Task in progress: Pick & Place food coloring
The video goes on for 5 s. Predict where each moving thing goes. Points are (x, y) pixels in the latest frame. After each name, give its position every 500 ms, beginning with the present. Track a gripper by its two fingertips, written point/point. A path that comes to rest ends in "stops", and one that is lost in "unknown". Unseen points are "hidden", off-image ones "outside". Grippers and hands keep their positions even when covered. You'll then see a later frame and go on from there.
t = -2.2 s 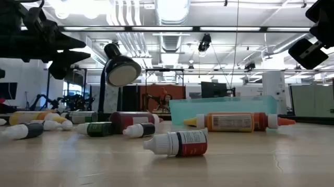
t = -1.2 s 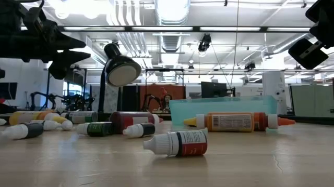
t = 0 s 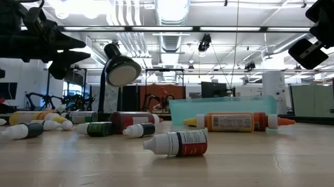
robot's left gripper: (89, 60)/(87, 53) (89, 60)/(87, 53) (89, 60)/(87, 53) (88, 60)/(88, 49) (90, 50)/(90, 40) (89, 27)/(86, 16) outside (106, 9)/outside (110, 18)/(109, 3) (112, 23)/(111, 9) (113, 25)/(112, 11)
robot's right gripper: outside/(329, 6) outside/(329, 6) outside/(329, 6) (265, 30)/(263, 36) (261, 40)/(261, 45) (263, 34)/(263, 39) outside/(263, 6) outside/(247, 5) (247, 62)/(251, 64) (235, 93)/(241, 92) (228, 114)/(231, 112)

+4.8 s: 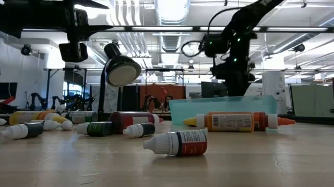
robot's left gripper: (112, 24)/(112, 10) (113, 27)/(113, 13) (114, 28)/(113, 14) (114, 28)/(113, 14) (113, 28)/(113, 14) (111, 27)/(110, 13) (110, 29)/(110, 14) (110, 29)/(110, 14) (110, 31)/(109, 17) (109, 34)/(109, 20) (109, 35)/(109, 21)
robot's right gripper: (231, 106)/(236, 105) (223, 116)/(223, 114) (204, 102)/(204, 102) (207, 96)/(206, 91) (233, 60)/(234, 62) (310, 91)/(302, 93) (303, 123)/(296, 119) (282, 119)/(280, 116) (273, 124)/(272, 122) (268, 127)/(266, 124) (268, 127)/(267, 126)

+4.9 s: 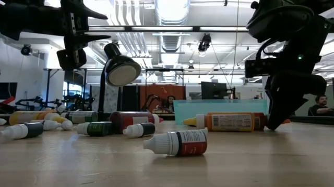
red-orange food coloring bottle with orange nozzle: (256, 121) (258, 106) (253, 62) (245, 86) (247, 95) (252, 101) (254, 103) stops
robot's left gripper: (109, 34)/(109, 20) (109, 37)/(109, 23) (109, 38)/(109, 24) (109, 38)/(109, 25) (109, 39)/(110, 25) (108, 39)/(109, 25) (105, 35)/(104, 20) (105, 35)/(104, 20) (105, 35)/(105, 21) (99, 32)/(99, 16) (94, 31)/(93, 15)
robot's right gripper: (271, 129)/(269, 127) (278, 109)/(276, 108) (268, 61)/(269, 61) (258, 82)/(263, 84) (243, 83)/(251, 85) (250, 87)/(259, 87) (253, 90)/(266, 89) (254, 68)/(266, 71) (211, 19)/(208, 36) (214, 101)/(214, 105) (201, 125)/(203, 124)

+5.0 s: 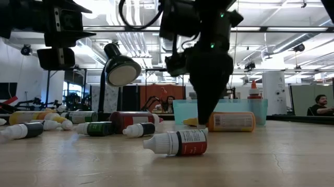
orange food coloring bottle with yellow nozzle: (223, 122) (223, 122) (206, 86) (206, 64) (211, 81) (209, 92) (206, 100) stops
robot's left gripper: (94, 31)/(93, 15) (92, 39)/(92, 22) (92, 42)/(93, 26) (95, 44)/(95, 29) (95, 44)/(95, 29) (93, 48)/(94, 33) stops
robot's right gripper: (201, 125)/(203, 124) (200, 129)/(201, 128) (181, 78)/(185, 80) (199, 55)/(205, 59) (200, 77)/(208, 80) (196, 80)/(205, 83) (196, 86)/(205, 90) (192, 90)/(205, 92) (210, 111)/(224, 109) (217, 64)/(216, 65) (215, 70)/(206, 73)

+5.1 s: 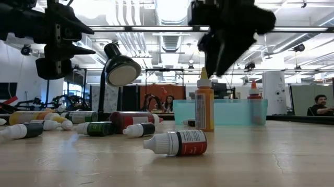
orange food coloring bottle with yellow nozzle: (205, 102) (205, 102) (205, 102) (205, 102) (205, 102) (228, 74) (232, 71) (241, 96) (245, 105) stops
robot's left gripper: (93, 50)/(94, 35) (94, 50)/(95, 36) (93, 51)/(95, 37) (93, 51)/(95, 37) (94, 51)/(95, 37) (93, 52)/(94, 38) (95, 53)/(96, 38) (95, 53)/(96, 39) (97, 54)/(99, 40) stops
robot's right gripper: (219, 78)/(207, 80) (211, 80)/(200, 81) (210, 88)/(202, 88) (207, 83)/(200, 83) (207, 85)/(201, 85) (227, 55)/(224, 56) (232, 55)/(235, 55) (241, 95)/(244, 94) (241, 97)/(244, 96) (247, 100)/(251, 99) (240, 85)/(245, 84)

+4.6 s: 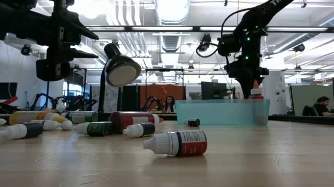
yellow food coloring bottle with yellow nozzle: (37, 119) (37, 119) (37, 119) (37, 119) (37, 119) (37, 119) (30, 119) (24, 119) (59, 93) (93, 76) (93, 95)
robot's left gripper: (97, 54)/(99, 40) (97, 54)/(100, 41) (103, 49)/(106, 36) (72, 70)/(71, 66) (58, 105)/(51, 107) (57, 112)/(49, 116) (58, 122)/(50, 126) (48, 125)/(42, 128) (99, 71)/(102, 71) (100, 69)/(105, 67) (95, 91)/(100, 89)
robot's right gripper: (246, 99)/(251, 97) (236, 77)/(240, 77) (228, 49)/(229, 54) (229, 46)/(231, 52) (232, 48)/(233, 53) (234, 53)/(234, 57) (234, 54)/(234, 58) (234, 54)/(234, 58) (227, 50)/(230, 56) (214, 41)/(218, 48) (213, 41)/(217, 48)

